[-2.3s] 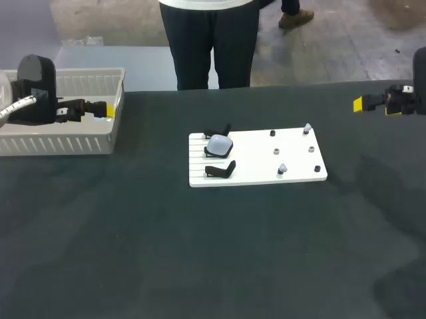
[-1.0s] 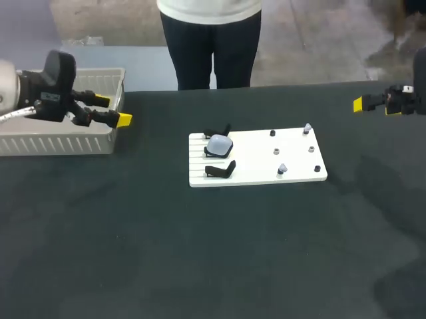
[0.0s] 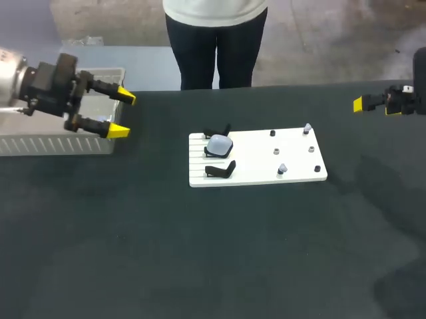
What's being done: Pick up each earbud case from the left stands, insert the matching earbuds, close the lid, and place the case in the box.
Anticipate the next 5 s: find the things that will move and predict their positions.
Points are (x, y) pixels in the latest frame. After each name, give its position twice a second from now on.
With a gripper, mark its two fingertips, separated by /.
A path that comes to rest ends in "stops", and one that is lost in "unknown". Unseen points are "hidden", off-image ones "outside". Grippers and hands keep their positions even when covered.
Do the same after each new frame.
robot's left gripper: (132, 101)/(126, 131) (170, 111)/(166, 141) (197, 121)/(194, 149) (202, 122)/(199, 150) (204, 126)/(206, 153) (208, 132)/(210, 157) (214, 138)/(216, 155) (218, 142)/(219, 155) (220, 143)/(221, 155) (222, 145)/(222, 155) (221, 146)/(221, 153)

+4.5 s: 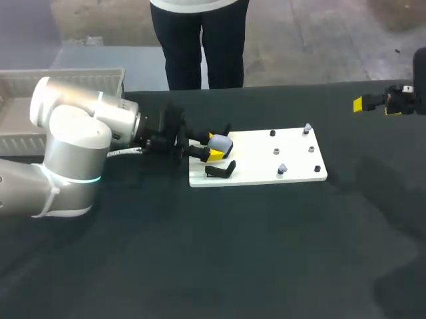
lavender earbud case: (220, 145) (219, 145) (219, 140) (225, 119) (240, 106) (259, 106) (263, 108) (259, 106) (245, 104) (233, 103) (232, 104)
robot's left gripper: (222, 145)/(222, 155) (221, 146)/(221, 153) (221, 143)/(222, 149) (219, 118)/(220, 125) (241, 104)/(243, 111) (262, 106)/(264, 114) (267, 108)/(269, 116) (264, 108)/(265, 116) (246, 107)/(248, 115) (237, 105)/(239, 113) (236, 107)/(237, 115)
robot's right gripper: (357, 108)/(387, 111) (357, 108)/(387, 111) (357, 108)/(387, 111) (357, 108)/(387, 111) (312, 116)/(341, 113) (281, 118)/(309, 112) (270, 113)/(297, 108) (274, 102)/(300, 97) (301, 115)/(330, 105) (307, 122)/(340, 109) (307, 126)/(342, 112)

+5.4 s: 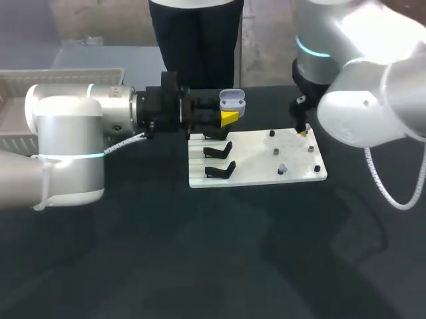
lavender earbud: (307, 128) (307, 128) (307, 128) (307, 128) (307, 128) (307, 128) (308, 125) (308, 119) (304, 109) (297, 106) (287, 103)
robot's right gripper: (307, 132)/(341, 115) (299, 136)/(331, 120) (304, 133)/(326, 122) (304, 132)/(320, 125) (303, 132)/(317, 125) (303, 132)/(315, 126) (307, 131)/(313, 128) (306, 122)/(312, 120) (301, 113)/(308, 110) (297, 111)/(304, 108) (283, 105)/(292, 104)

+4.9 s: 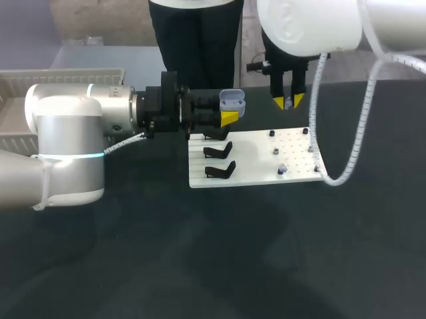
lavender earbud: (288, 103) (282, 102) (280, 100) (258, 93) (240, 90) (236, 95) (235, 96) (236, 97) stops
robot's right gripper: (287, 107)/(295, 105) (280, 103)/(288, 104) (280, 103)/(288, 106) (256, 94)/(264, 96) (240, 91)/(248, 93) (236, 95)/(244, 96) (234, 96)/(242, 97) (236, 98)/(243, 99) stops

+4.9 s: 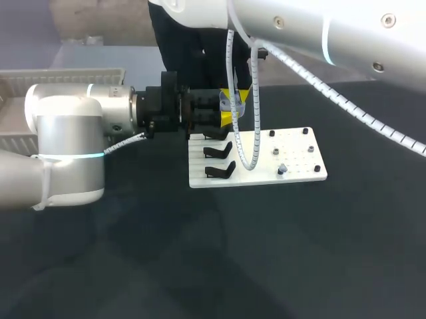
robot's right gripper: (236, 100)/(244, 100) (236, 102)/(243, 103) (236, 102)/(244, 102) (228, 95)/(243, 97) (219, 95)/(262, 100) (243, 113)/(291, 125) (252, 113)/(298, 132) (266, 135)/(311, 147) (268, 154)/(309, 170) (266, 163)/(302, 181) (270, 166)/(292, 177)

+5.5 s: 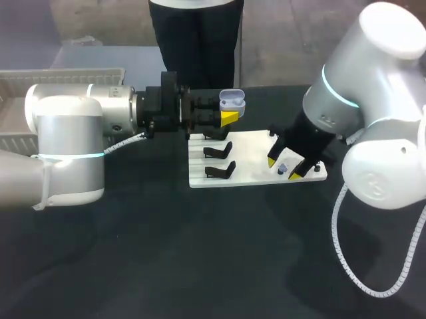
lavender earbud: (283, 168) (283, 168) (283, 168) (283, 168) (283, 168) (284, 164) (281, 151) (267, 131) (254, 112) (239, 101) (230, 96)
robot's right gripper: (273, 167)/(290, 177) (276, 169)/(291, 178) (278, 170)/(290, 177) (278, 172)/(288, 178) (279, 171)/(286, 175) (280, 170)/(286, 174) (281, 159)/(289, 162) (274, 138)/(282, 138) (252, 115)/(260, 114) (232, 98)/(239, 97) (224, 99)/(231, 97)

